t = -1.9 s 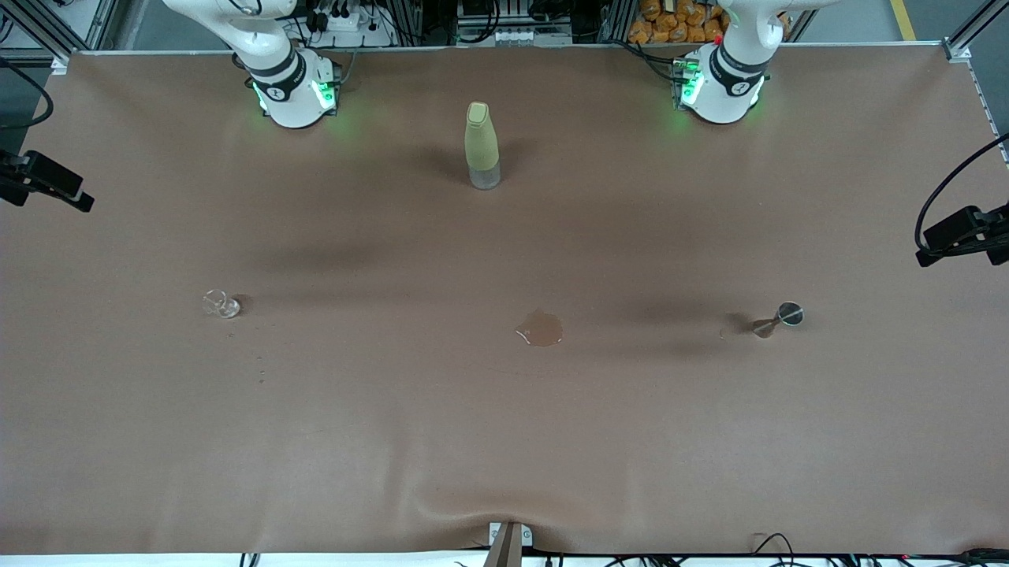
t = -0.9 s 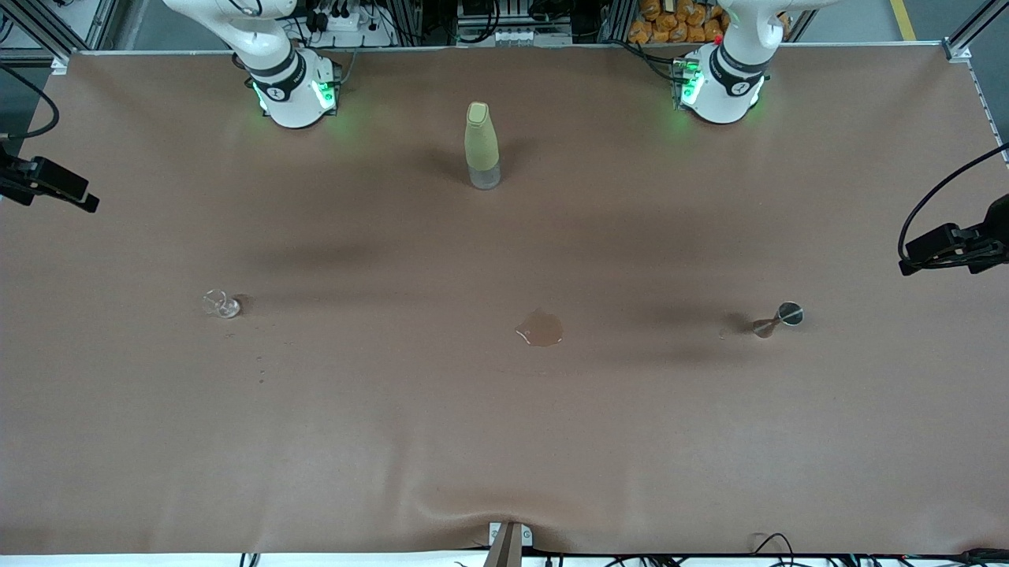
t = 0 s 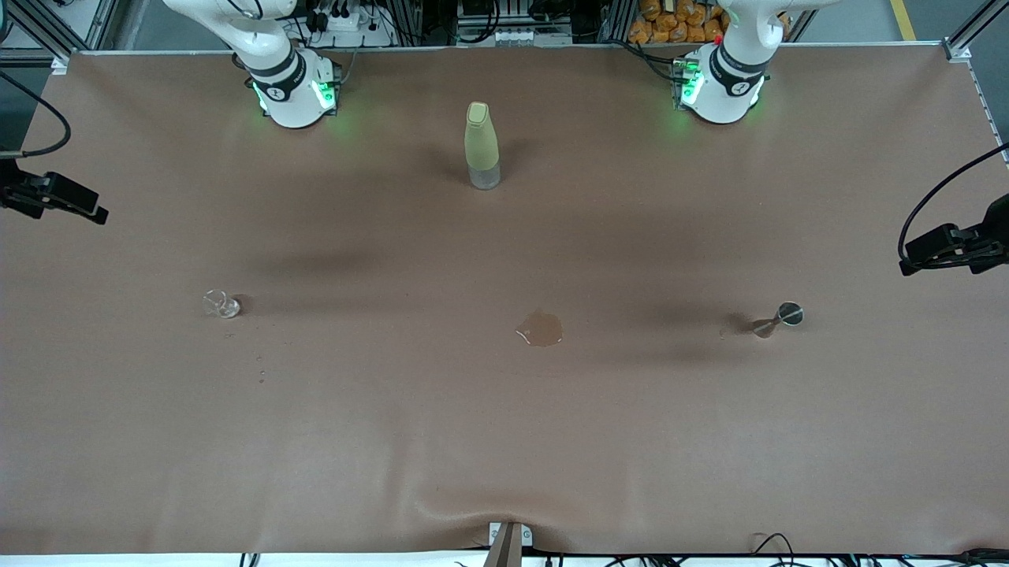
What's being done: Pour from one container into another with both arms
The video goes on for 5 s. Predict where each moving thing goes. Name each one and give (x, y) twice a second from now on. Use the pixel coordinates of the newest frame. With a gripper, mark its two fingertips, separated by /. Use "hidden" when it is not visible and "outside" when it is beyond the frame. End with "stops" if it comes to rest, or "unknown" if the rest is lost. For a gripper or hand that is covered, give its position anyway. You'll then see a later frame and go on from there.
robot's left gripper: (905, 271)/(968, 269) (904, 271)/(967, 269) (904, 271)/(967, 269) (901, 272)/(964, 270) (899, 272)/(961, 270) (892, 276)/(953, 274) (894, 278)/(955, 276) (895, 278)/(956, 276) (894, 280)/(955, 278) (904, 277)/(965, 275) (932, 271)/(994, 268)
robot's right gripper: (44, 213)/(103, 218) (57, 222)/(117, 222) (59, 226)/(119, 223) (61, 227)/(121, 224) (60, 233)/(120, 224) (48, 253)/(107, 239) (49, 272)/(96, 243) (80, 301)/(106, 258) (143, 317)/(155, 272) (187, 325)/(197, 283) (193, 325)/(202, 285)

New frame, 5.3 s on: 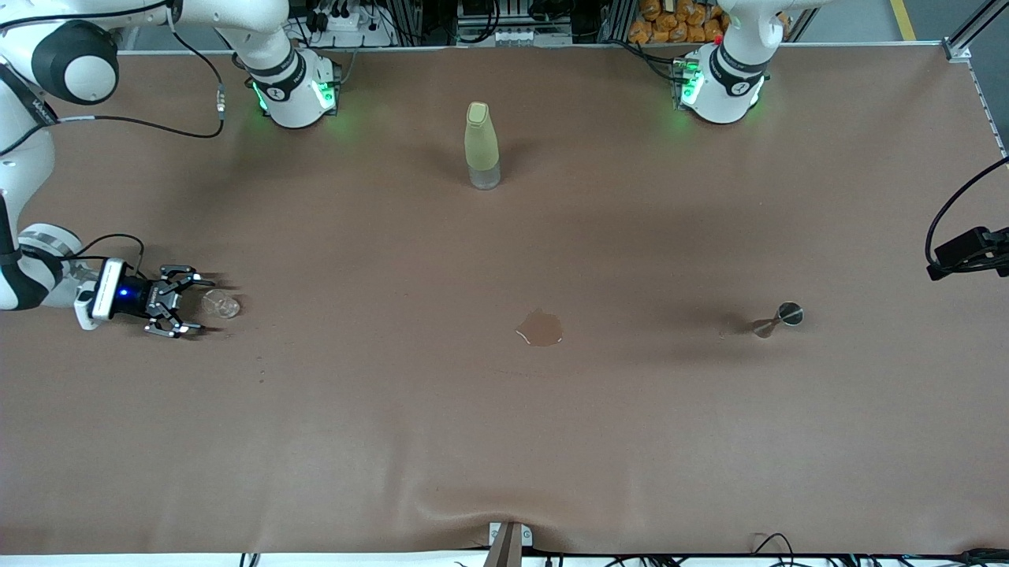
small clear glass beaker: (222, 304) (222, 304) (222, 304) (222, 304) (221, 307) (222, 312) (225, 318) (227, 325) (235, 333) (233, 335) (241, 341)
robot's left gripper: (933, 276)/(995, 272) (927, 278)/(989, 275) (920, 278)/(980, 284) (896, 286)/(944, 302) (871, 290)/(910, 328) (855, 287)/(878, 334) (854, 286)/(870, 334) (835, 295)/(848, 340) (814, 301)/(825, 343) (802, 296)/(810, 339) (785, 293)/(790, 331)
robot's right gripper: (202, 326)/(212, 286) (215, 326)/(224, 287) (220, 327)/(229, 288) (220, 326)/(229, 289) (222, 321)/(229, 295) (219, 318)/(224, 296) (220, 318)/(225, 297) (226, 334)/(229, 311) (240, 345)/(241, 320) (229, 351)/(230, 325) (249, 352)/(249, 325)

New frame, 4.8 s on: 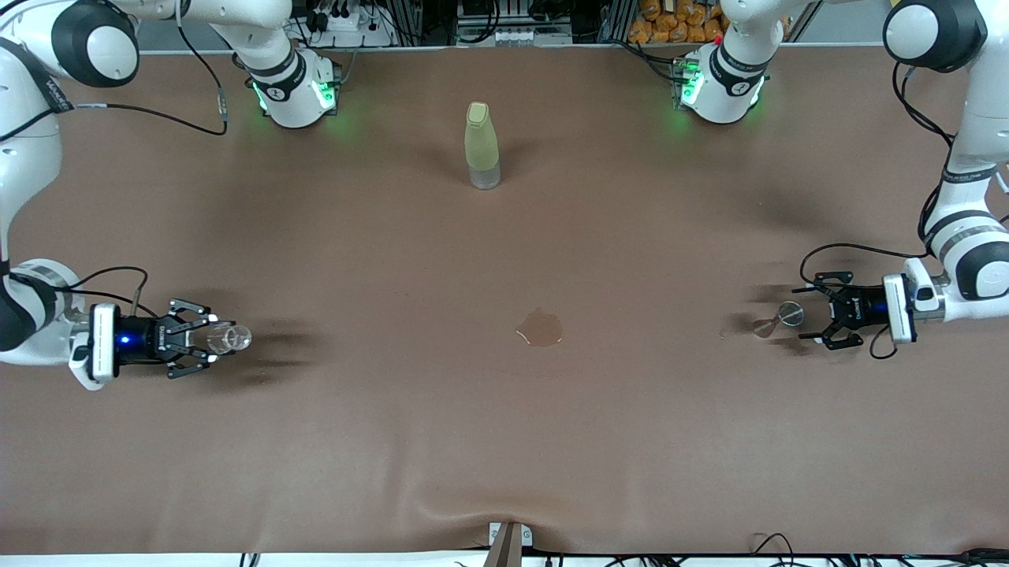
small clear glass beaker: (229, 337) (258, 346) (288, 355) (322, 362) (358, 354) (369, 338) (370, 313) (367, 291) (374, 275) (380, 259) (432, 254)
metal double-cone jigger: (779, 320) (779, 320) (779, 320) (779, 320) (779, 321) (778, 327) (745, 338) (669, 337) (588, 320) (507, 303) (471, 284)
robot's left gripper: (793, 294)/(799, 336) (778, 294)/(782, 328) (772, 300)/(775, 329) (774, 307)/(779, 336) (767, 313)/(771, 335) (765, 321)/(767, 331) (741, 338)/(743, 348) (643, 346)/(644, 357) (557, 335)/(557, 346) (496, 306)/(495, 316) (468, 283)/(467, 292)
robot's right gripper: (234, 351)/(234, 325) (265, 351)/(264, 325) (282, 369)/(282, 341) (329, 377)/(330, 349) (368, 370)/(368, 342) (376, 354)/(378, 326) (379, 328)/(380, 301) (364, 299)/(366, 271) (345, 274)/(346, 246) (384, 271)/(384, 242) (441, 268)/(444, 239)

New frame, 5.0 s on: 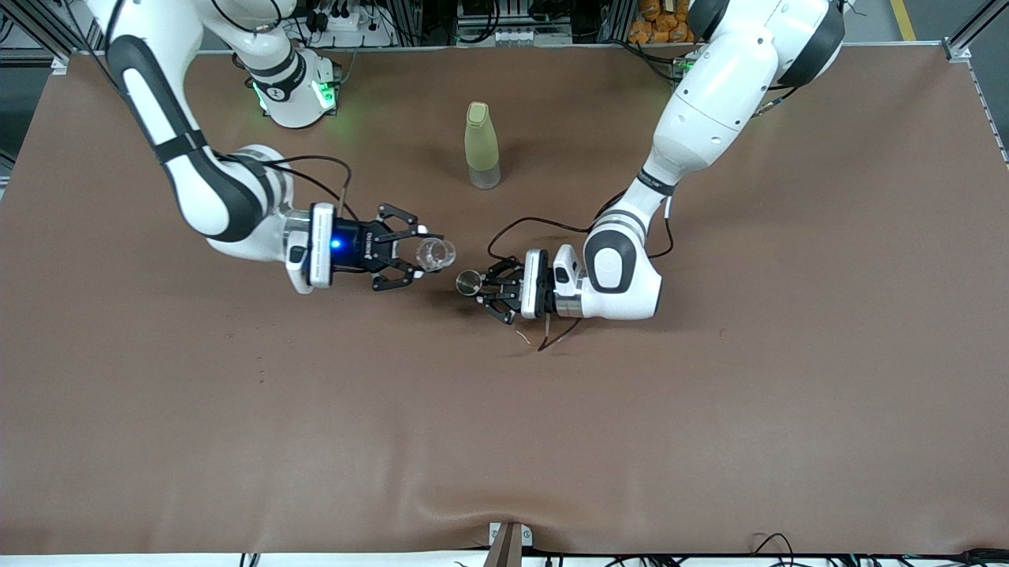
small clear glass beaker: (435, 254) (444, 252) (451, 254) (455, 260) (459, 267) (463, 272) (464, 273) (462, 273) (464, 272) (465, 266) (467, 263)
robot's right gripper: (443, 268)/(446, 239) (450, 266)/(452, 240) (457, 265)/(459, 240) (463, 269)/(465, 246) (464, 275)/(467, 253) (469, 279)/(470, 259) (470, 278)/(471, 260) (469, 279)/(470, 263) (473, 276)/(473, 261) stops

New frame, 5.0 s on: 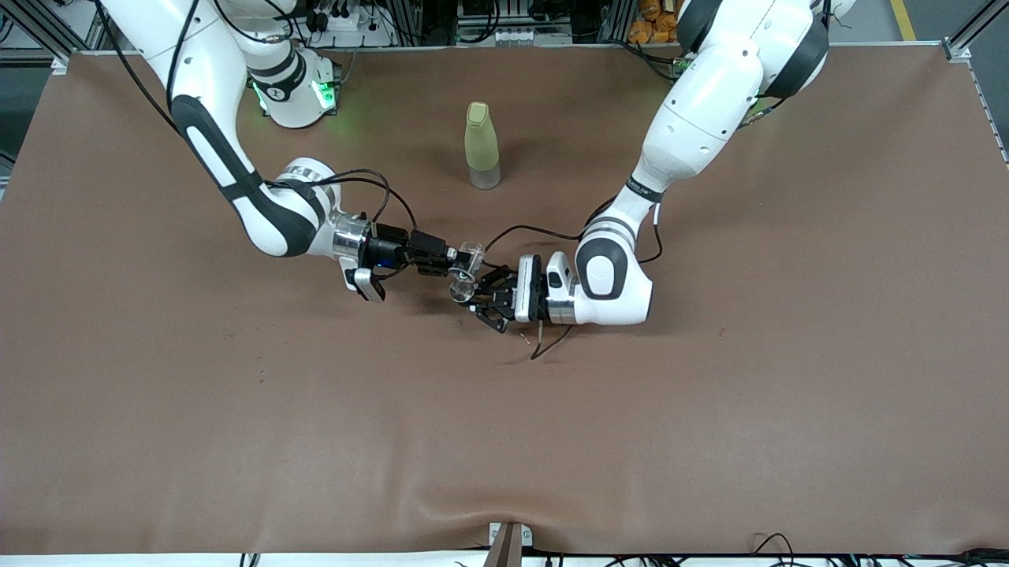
small clear glass beaker: (467, 263) (468, 263) (468, 262) (467, 263) (414, 271) (362, 279) (311, 285) (275, 281) (238, 277) (208, 275) (217, 280)
metal double-cone jigger: (462, 291) (462, 293) (462, 293) (462, 293) (504, 307) (546, 322) (590, 333) (646, 330) (702, 326) (750, 323) (758, 321)
robot's left gripper: (459, 292)/(458, 301) (458, 293)/(457, 303) (458, 294)/(457, 303) (458, 295)/(457, 304) (458, 297)/(457, 307) (489, 318)/(488, 328) (590, 333)/(590, 344) (707, 328)/(707, 338) (732, 322)/(733, 332) (737, 322)/(739, 331) (745, 320)/(746, 330)
robot's right gripper: (474, 270)/(473, 260) (474, 268)/(473, 261) (474, 267)/(472, 263) (474, 267)/(471, 265) (472, 272)/(468, 270) (421, 287)/(419, 276) (310, 297)/(310, 275) (234, 291)/(237, 266) (223, 297)/(227, 274) (213, 284)/(217, 262) (219, 291)/(223, 270)

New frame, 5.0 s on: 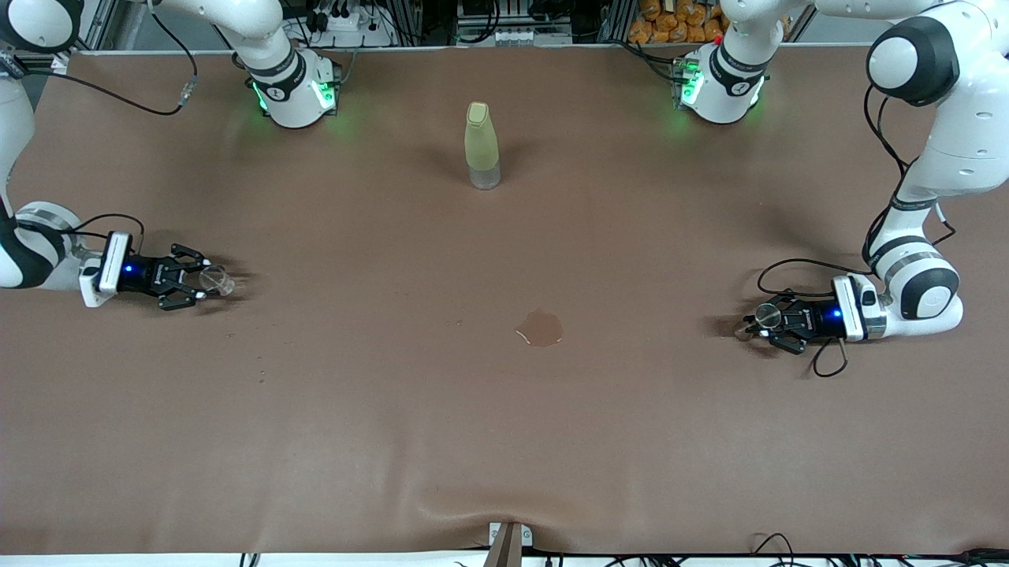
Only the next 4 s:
robot's left gripper: (745, 320)/(746, 330) (745, 319)/(747, 331) (756, 303)/(763, 343) (810, 299)/(816, 342) (863, 291)/(876, 333) (846, 296)/(878, 320) (810, 314)/(860, 318) (815, 315)/(873, 315) (822, 318)/(880, 310)
robot's right gripper: (218, 292)/(223, 271) (219, 299)/(224, 273) (173, 320)/(181, 277) (123, 336)/(130, 286) (111, 338)/(142, 290) (106, 291)/(159, 263) (17, 210)/(82, 201) outside/(54, 173) outside/(42, 176)

